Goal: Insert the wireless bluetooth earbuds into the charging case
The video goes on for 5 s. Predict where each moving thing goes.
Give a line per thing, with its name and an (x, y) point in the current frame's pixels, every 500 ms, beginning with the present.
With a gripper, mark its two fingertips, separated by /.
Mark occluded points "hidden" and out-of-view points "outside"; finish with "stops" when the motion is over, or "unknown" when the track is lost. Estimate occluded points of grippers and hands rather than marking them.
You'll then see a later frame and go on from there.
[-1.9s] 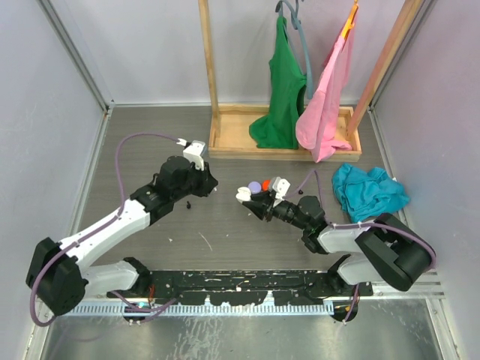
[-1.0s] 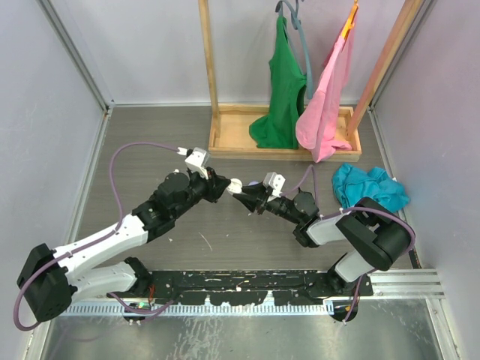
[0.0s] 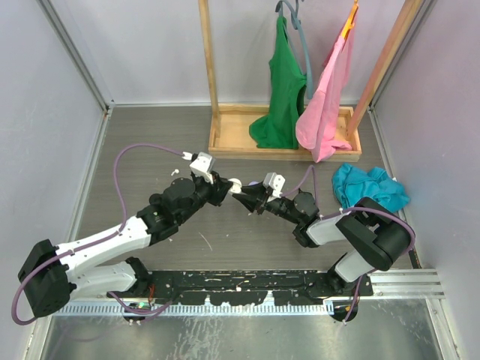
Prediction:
white charging case: (234, 186) (235, 187) (240, 188) (245, 191) (245, 194) stops
white earbud: (232, 185) (233, 187) (238, 190) (243, 193) (244, 196) stops
white earbud: (175, 172) (175, 172) hidden hidden (175, 172) (175, 172) (175, 172) (175, 173) (176, 173) (177, 174) (179, 183)
robot's left gripper: (228, 180)/(231, 182) (223, 182)/(235, 187) (199, 164)/(216, 169) (174, 163)/(192, 165) (167, 166)/(180, 168) (171, 167)/(181, 169) (173, 172)/(180, 173) (175, 173)/(181, 174) (176, 172)/(181, 172) (177, 171)/(180, 172) (181, 181)/(184, 181)
robot's right gripper: (233, 193)/(236, 188) (233, 193)/(236, 187) (240, 197)/(243, 191) (245, 199)/(248, 194) (245, 201)/(248, 196) stops

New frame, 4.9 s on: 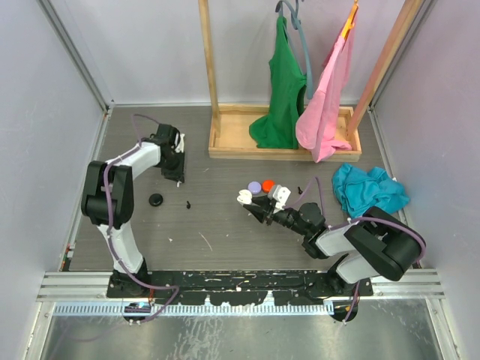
white charging case: (244, 197) (242, 194) (240, 192) (238, 190) (236, 189) (236, 189) (236, 188) (236, 188) (234, 189) (232, 193) (230, 197)
white earbud: (242, 199) (241, 197) hidden hidden hidden hidden hidden (235, 189) hidden hidden hidden
white earbud: (179, 183) hidden hidden hidden hidden hidden hidden (238, 191) hidden hidden hidden
robot's left gripper: (180, 181)/(183, 181) (196, 178)/(200, 178) (219, 179)/(222, 180) (230, 184)/(233, 186) (236, 185)/(239, 187) (237, 185)/(240, 187) (237, 187)/(241, 189) (231, 186)/(245, 193) (207, 174)/(225, 184) (222, 183)/(231, 193) (230, 188)/(232, 197)
robot's right gripper: (244, 204)/(247, 199) (242, 201)/(245, 196) (236, 199)/(239, 194) (234, 197)/(237, 192) (234, 197)/(237, 191) (234, 197)/(237, 191) (234, 197)/(237, 191) (234, 197)/(237, 191) (233, 199)/(236, 193) (229, 202)/(231, 195) (229, 202)/(231, 195)

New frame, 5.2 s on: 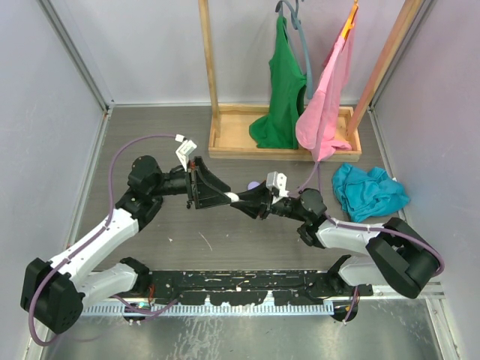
white charging case: (232, 198) (250, 195) (262, 202) stops
black charging case: hidden hidden hidden hidden hidden (156, 200) (156, 200) (159, 199) (177, 194) (196, 190) (212, 186)
robot's left gripper: (230, 189)/(231, 199) (203, 188)/(219, 192) (173, 196)/(197, 193) (170, 199)/(194, 196) (161, 191)/(187, 187) (142, 192)/(168, 185) (143, 199)/(167, 192) (150, 202)/(166, 197) (162, 205)/(173, 199) (187, 192)/(195, 186) (213, 187)/(219, 179)
robot's right gripper: (231, 202)/(233, 196) (247, 195)/(251, 192) (262, 206)/(266, 206) (260, 200)/(266, 202) (261, 204)/(277, 205) (261, 206)/(277, 204) (264, 204)/(280, 201) (265, 204)/(281, 201) (262, 207)/(277, 201) (245, 217)/(259, 203) (232, 204)/(248, 186)

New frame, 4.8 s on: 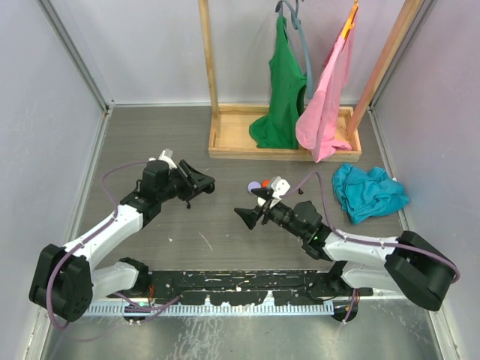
black charging case: (209, 187) (219, 184) (229, 181) (234, 181) (238, 182) (245, 183) (245, 192) (243, 200) (244, 205) stops
robot's left gripper: (205, 188)/(212, 180) (226, 182)/(231, 173) (231, 180)/(235, 172) (232, 180)/(235, 172) (216, 183)/(225, 173) (196, 177)/(217, 178) (218, 183)/(235, 200) (234, 193)/(241, 209) (242, 200)/(244, 210) (243, 203)/(245, 210) (242, 200)/(243, 206)
robot's right gripper: (235, 208)/(251, 190) (228, 192)/(242, 177) (226, 184)/(237, 174) (228, 181)/(233, 177) (234, 186)/(239, 181) (245, 187)/(248, 182) (244, 200)/(245, 194) (242, 209)/(242, 202) stops

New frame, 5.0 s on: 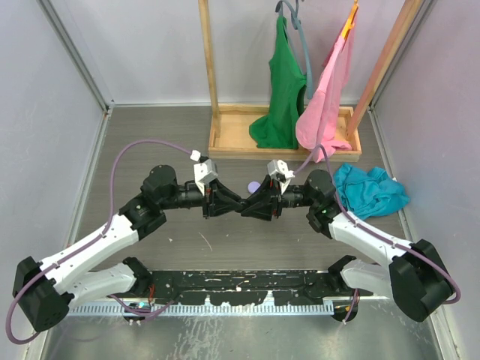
black charging case: (243, 205) (241, 203) (241, 202) (241, 202) (240, 203) (238, 204) (236, 204) (241, 203) (246, 199) (251, 196) (252, 195)
robot's left gripper: (241, 200)/(242, 205) (241, 198)/(242, 203) (239, 197)/(240, 202) (239, 197)/(240, 202) (237, 193)/(240, 202) (232, 188)/(239, 201) (223, 179)/(235, 193) (194, 190)/(213, 197) (175, 200)/(193, 200) (176, 203)/(193, 201) (188, 204)/(199, 203)
robot's right gripper: (241, 212)/(241, 204) (241, 208)/(241, 199) (240, 208)/(240, 200) (240, 208)/(240, 201) (240, 210)/(239, 203) (240, 211)/(239, 205) (239, 213)/(238, 206) (242, 211)/(243, 205) (246, 206)/(249, 201) (251, 203)/(254, 198) (252, 202)/(255, 197)

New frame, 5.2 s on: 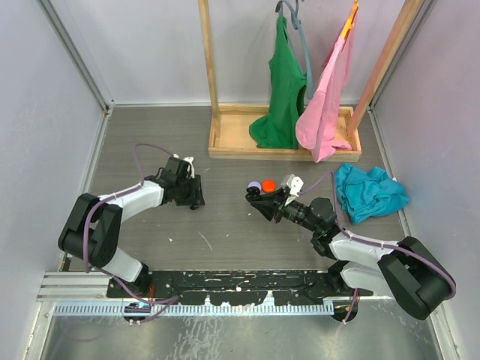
robot's left gripper: (194, 204)/(204, 203) (196, 203)/(205, 203) (178, 208)/(188, 204) (179, 210)/(188, 203) (185, 210)/(193, 205) (191, 212)/(196, 208) (195, 208)/(199, 207) (199, 201)/(203, 200) (207, 178)/(211, 179) (223, 175)/(226, 176) (240, 182)/(243, 184)

